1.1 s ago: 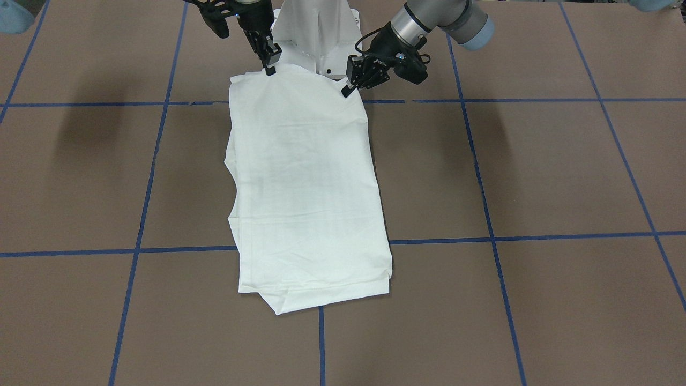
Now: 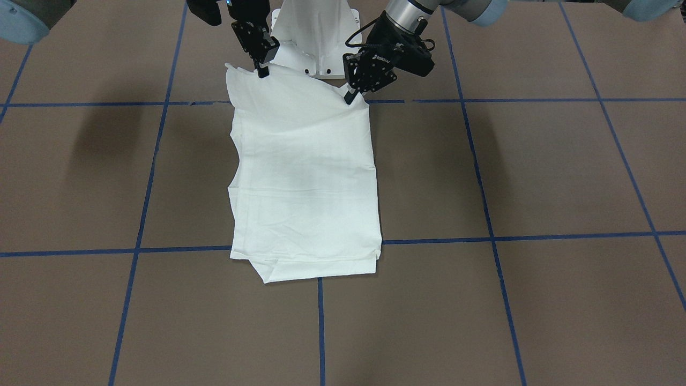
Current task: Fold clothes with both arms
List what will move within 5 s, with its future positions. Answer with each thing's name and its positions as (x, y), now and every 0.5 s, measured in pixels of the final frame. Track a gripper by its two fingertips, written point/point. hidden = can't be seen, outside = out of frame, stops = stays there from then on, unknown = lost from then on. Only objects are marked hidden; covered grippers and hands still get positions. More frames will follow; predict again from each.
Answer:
white folded shirt: (303, 177) (304, 193) (304, 210) (305, 222) stops
robot's left gripper: (349, 103)/(348, 103) (358, 151)/(357, 151) (360, 195)/(359, 195) (364, 229)/(362, 229) (369, 245)/(359, 245) (394, 244)/(356, 243) (415, 246)/(377, 242) (452, 258)/(413, 247) (475, 262)/(435, 248) (476, 261)/(436, 247) (478, 255)/(438, 241)
robot's right gripper: (264, 77)/(263, 76) (268, 130)/(267, 129) (267, 189)/(266, 188) (268, 227)/(266, 225) (276, 241)/(273, 239) (292, 244)/(266, 229) (304, 238)/(268, 224) (334, 236)/(296, 226) (342, 245)/(304, 238) (327, 267)/(288, 258) (302, 303)/(260, 289)

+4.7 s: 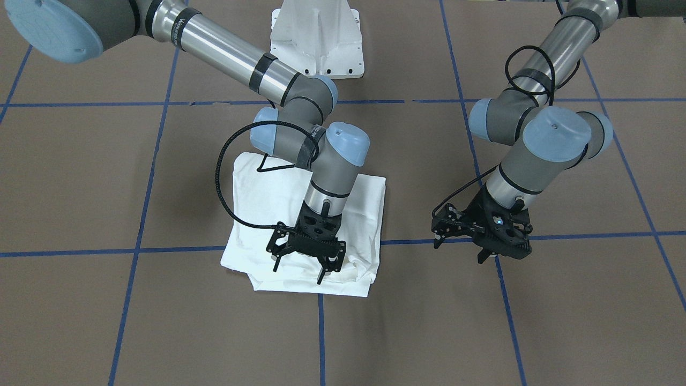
robot's left gripper: (477, 259)/(436, 245) (478, 254)/(438, 240) (498, 244)/(456, 230) (575, 220)/(528, 205) outside/(644, 170) outside outside outside outside outside outside
robot's right gripper: (316, 281)/(277, 270) (302, 305)/(259, 292) (283, 293)/(236, 288) (169, 255)/(111, 261) (27, 195)/outside outside outside outside stops

